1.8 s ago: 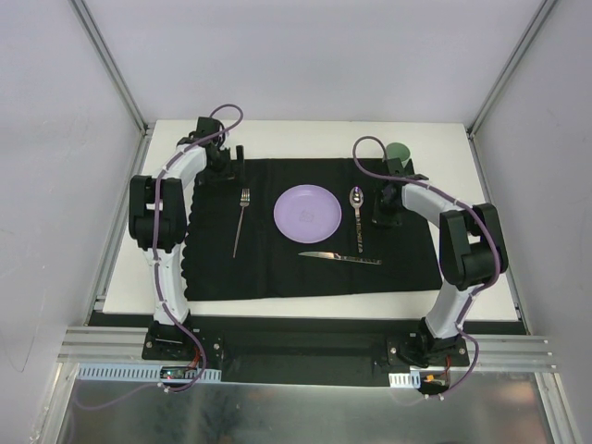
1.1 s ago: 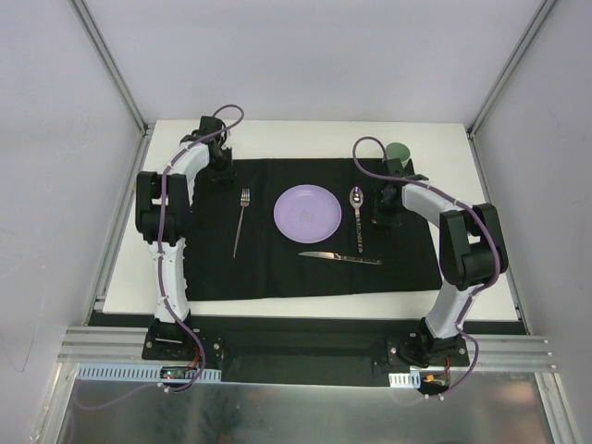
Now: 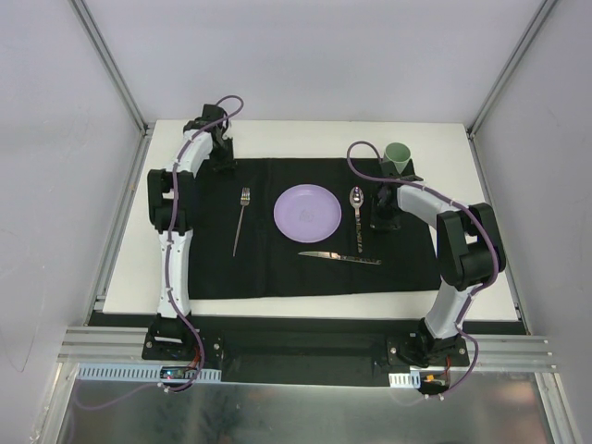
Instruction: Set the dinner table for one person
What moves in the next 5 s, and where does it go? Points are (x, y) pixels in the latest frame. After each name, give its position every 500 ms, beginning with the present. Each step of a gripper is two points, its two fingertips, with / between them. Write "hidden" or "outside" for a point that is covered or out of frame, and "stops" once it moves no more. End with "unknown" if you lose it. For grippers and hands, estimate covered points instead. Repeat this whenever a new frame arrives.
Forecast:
robot's left gripper: (232, 174)/(234, 174) (232, 172)/(235, 171) (230, 169)/(233, 169) (231, 168)/(232, 168) (227, 168)/(228, 168) (229, 190)/(229, 190) (227, 186)/(228, 186) (221, 170)/(236, 168) (239, 202)/(256, 204) (236, 208)/(249, 209) (239, 213)/(250, 214)

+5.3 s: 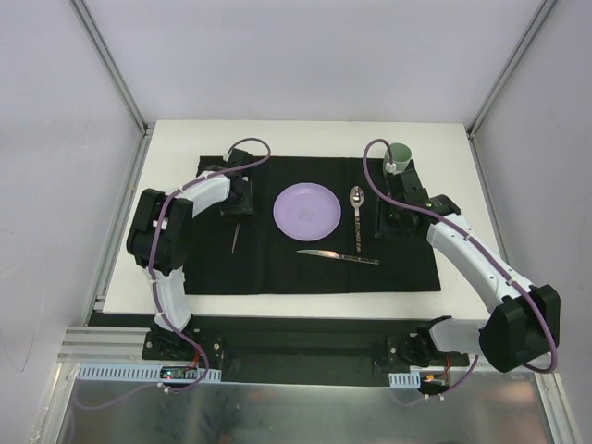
robot's left gripper: (233, 215)/(244, 215) (240, 215)/(242, 215) (240, 215)/(242, 215) (238, 214)/(243, 215) (220, 210)/(250, 211) (212, 185)/(246, 184) (211, 194)/(244, 193) (209, 196)/(242, 195) (201, 195)/(234, 192) (198, 194)/(231, 191) (194, 195)/(227, 191)
robot's right gripper: (376, 233)/(387, 234) (377, 234)/(387, 235) (377, 234)/(387, 235) (377, 234)/(387, 235) (376, 235)/(387, 235) (372, 244)/(382, 244) (353, 248)/(371, 240) (353, 251)/(369, 238) (350, 261)/(363, 245) (348, 272)/(358, 255) (342, 265)/(352, 249)

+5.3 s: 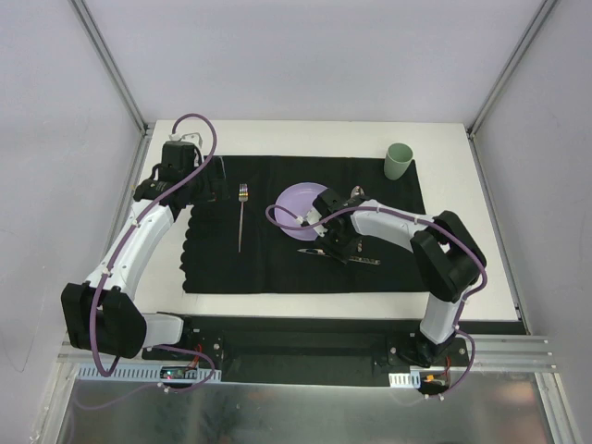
silver table knife: (339, 256) (339, 255) (339, 256) (335, 260) (328, 262) (336, 253) (355, 234) (376, 229) stops
robot's right gripper: (343, 261)/(350, 251) (344, 261)/(347, 255) (345, 258)/(345, 258) (340, 269)/(340, 269) (335, 272)/(335, 272) (328, 245)/(328, 245) (343, 225)/(343, 225) (381, 232)/(381, 232) (383, 226)/(383, 226) (377, 226)/(377, 226) (377, 228)/(377, 228)

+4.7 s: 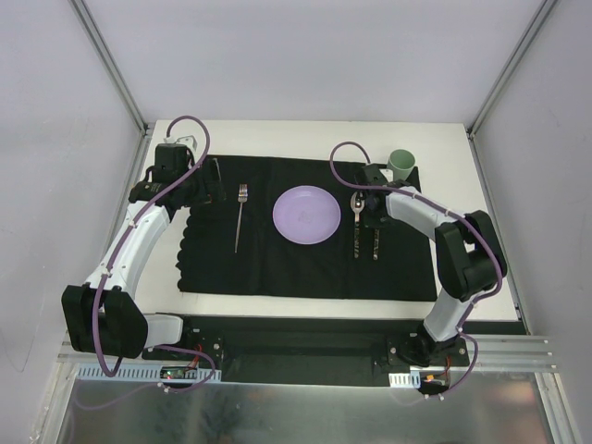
robot's right gripper: (378, 227)/(378, 227) (376, 229)/(376, 229) (369, 229)/(383, 228) (372, 220)/(387, 220) (386, 217)/(386, 217) (396, 236)/(396, 236) (395, 239)/(395, 239) (395, 235)/(395, 235) (395, 233)/(395, 233) (397, 230)/(397, 230) (403, 195)/(432, 201)

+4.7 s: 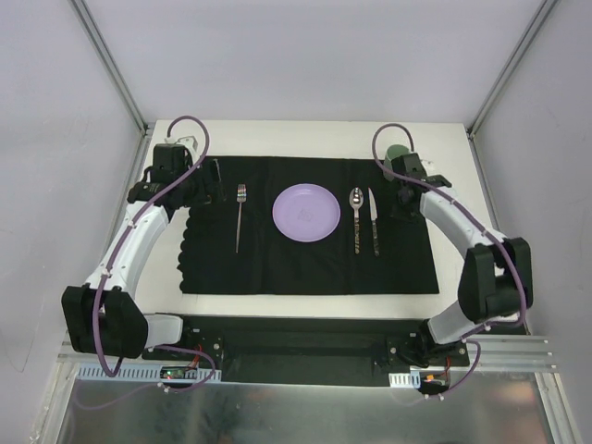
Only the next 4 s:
robot's left gripper: (193, 198)/(225, 194) (185, 197)/(219, 193) (176, 218)/(210, 215) (168, 236)/(201, 231) (167, 244)/(201, 237) stops
robot's right gripper: (401, 218)/(408, 219) (412, 190)/(447, 197) (414, 227)/(449, 234) (431, 263)/(466, 273) (431, 267)/(466, 276) stops

